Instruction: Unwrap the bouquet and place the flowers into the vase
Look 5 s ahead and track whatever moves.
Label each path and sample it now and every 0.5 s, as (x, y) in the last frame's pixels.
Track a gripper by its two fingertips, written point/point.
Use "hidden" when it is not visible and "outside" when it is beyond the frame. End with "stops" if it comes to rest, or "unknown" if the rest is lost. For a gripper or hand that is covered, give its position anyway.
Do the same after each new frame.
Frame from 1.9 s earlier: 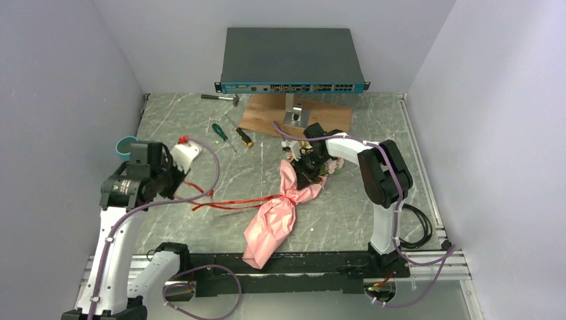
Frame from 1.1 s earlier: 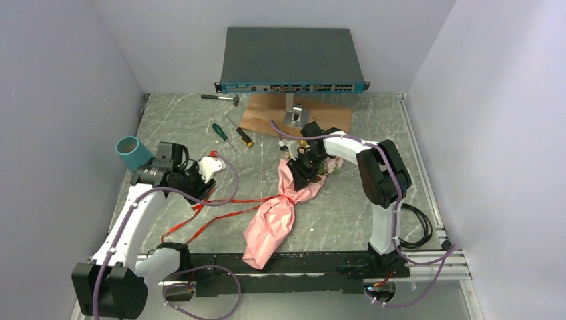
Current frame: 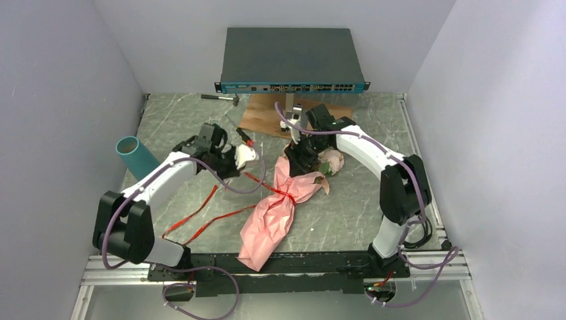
red ribbon: (228, 204) (245, 194) (253, 184) (257, 183) (272, 165) (288, 146) (289, 147) (286, 154) (285, 152) (286, 143) (281, 133)
robot's left gripper: (240, 176)/(240, 176) (264, 132)/(264, 132) (268, 121)/(268, 121) (243, 126)/(254, 138) (261, 157)/(268, 177) (293, 169)/(297, 183) (300, 173)/(300, 173) (298, 144)/(298, 144) (288, 111)/(288, 111) (292, 94)/(292, 94) (287, 77)/(287, 77)
robot's right gripper: (290, 175)/(298, 164) (286, 162)/(292, 147) (278, 168)/(278, 166) (277, 140)/(277, 140) (277, 96)/(277, 95) (285, 73)/(285, 73) (307, 60)/(307, 60) (310, 91)/(311, 89) (294, 141)/(297, 126) (286, 145)/(292, 118) (271, 149)/(273, 127)

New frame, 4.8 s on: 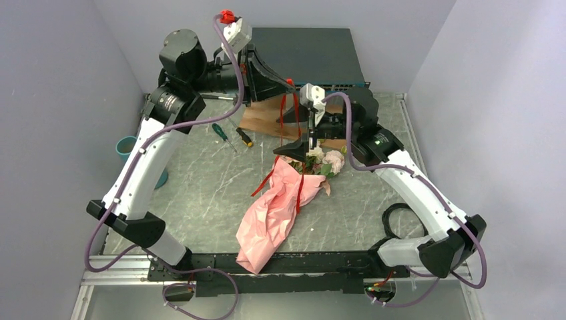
red ribbon: (287, 137) (267, 124) (248, 111) (266, 106) (265, 108) (281, 124) (297, 141) (283, 159) (287, 174) (269, 158) (243, 138)
robot's left gripper: (294, 88)/(294, 88) (256, 51)/(256, 51) (241, 48)/(241, 48) (273, 77)/(273, 77) (255, 47)/(255, 47) (218, 50)/(218, 50) (229, 112)/(239, 132) (270, 127)/(268, 151) (288, 148)/(285, 160) (284, 151)/(284, 151) (240, 110)/(240, 110)
robot's right gripper: (274, 150)/(276, 121) (273, 144)/(273, 143) (271, 148)/(277, 123) (259, 130)/(262, 100) (251, 152)/(251, 152) (264, 144)/(264, 144) (277, 134)/(277, 133) (277, 156)/(277, 156) (276, 165)/(276, 165) (278, 166)/(278, 163) (283, 171)/(284, 146)

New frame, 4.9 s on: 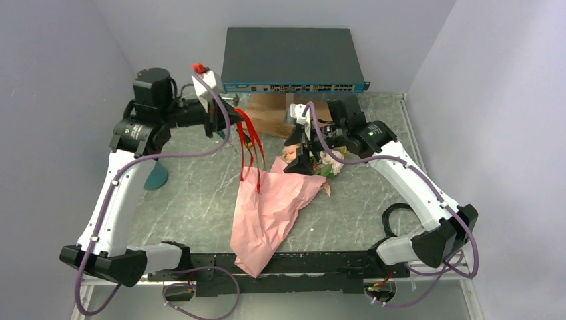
red ribbon: (250, 143) (188, 94) (174, 95) (174, 108) (173, 115) (172, 111) stops
robot's left gripper: (246, 117)/(246, 117) (167, 54)/(167, 54) (158, 62)/(158, 62) (160, 88)/(182, 92) (199, 115)/(214, 124) (242, 171)/(248, 177) (250, 168)/(254, 171) (253, 173)/(257, 179) (255, 179)/(257, 183) (258, 172)/(258, 172) (267, 178)/(267, 178)
robot's right gripper: (283, 171)/(284, 146) (288, 167)/(291, 142) (297, 170)/(302, 147) (308, 170)/(317, 153) (309, 188)/(318, 176) (307, 188)/(315, 178) (300, 168)/(308, 161) (306, 177)/(313, 160) (313, 192)/(315, 179) (311, 176)/(311, 176) (311, 175)/(314, 161)

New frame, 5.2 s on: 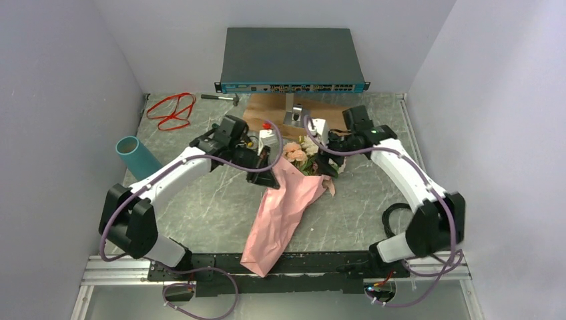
pink wrapping paper: (280, 215) (284, 222) (292, 227) (299, 232) (303, 234) (288, 223) (273, 211) (261, 201) (257, 200) stops
robot's left gripper: (279, 186)/(279, 187) (325, 202)/(319, 217) (295, 171)/(290, 197) (298, 186)/(302, 207) (303, 197)/(305, 200) (257, 158)/(257, 158) (213, 157)/(213, 157) (211, 147)/(211, 147) (198, 134)/(200, 135) (198, 124)/(215, 132) (235, 152)/(244, 160)
robot's right gripper: (316, 172)/(321, 153) (333, 165)/(343, 148) (312, 172)/(318, 155) (325, 193)/(329, 180) (330, 194)/(341, 183) (333, 192)/(334, 191) (334, 192)/(334, 192) (333, 188)/(333, 188) (328, 192)/(337, 185) (323, 184)/(334, 174) (302, 185)/(307, 179)

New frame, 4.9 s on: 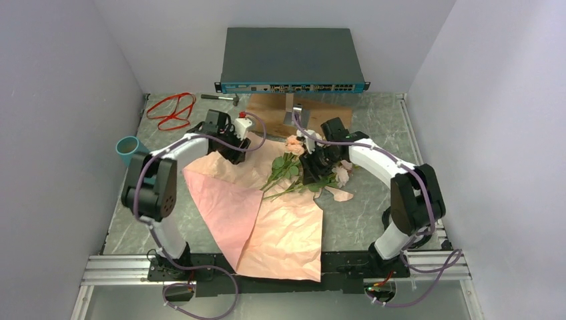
pink wrapping paper: (257, 203) (255, 204) (255, 204) (255, 204) (255, 204) (255, 204) (255, 204) (255, 204) (255, 204) (246, 203) (247, 203)
robot's left gripper: (236, 151)/(244, 160) (231, 148)/(243, 160) (246, 157)/(255, 172) (258, 174)/(266, 187) (250, 189)/(257, 198) (243, 190)/(245, 195) (254, 178)/(258, 190) (249, 193)/(252, 201) (230, 199)/(228, 211) (193, 217)/(189, 235) (200, 188)/(199, 208)
robot's right gripper: (303, 183)/(310, 176) (301, 187)/(306, 182) (295, 182)/(300, 178) (296, 191)/(301, 187) (296, 195)/(301, 192) (296, 195)/(301, 191) (295, 194)/(300, 191) (293, 192)/(297, 190) (293, 192)/(296, 190) (289, 194)/(297, 190) (288, 195)/(297, 190)

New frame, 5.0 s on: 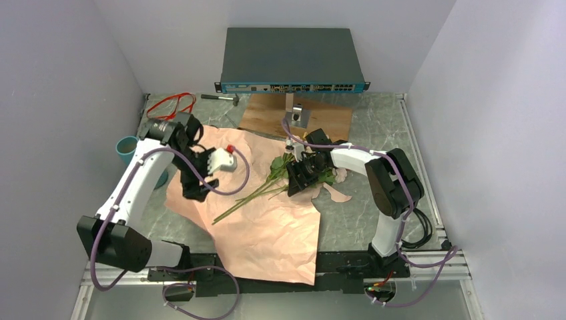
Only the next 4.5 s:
robot's left gripper: (204, 181)/(204, 201) (201, 205)/(203, 219) (183, 223)/(183, 244) (219, 172)/(223, 188) (275, 173)/(277, 183) (282, 171)/(285, 183) (266, 159)/(271, 171) (256, 157)/(262, 168) (249, 153)/(257, 166) (253, 149)/(260, 161)
robot's right gripper: (289, 195)/(297, 189) (291, 195)/(300, 189) (294, 196)/(301, 190) (304, 178)/(311, 171) (327, 171)/(336, 167) (334, 168)/(340, 156) (329, 181)/(330, 168) (330, 177)/(330, 177) (332, 172)/(331, 171) (308, 168)/(308, 167)

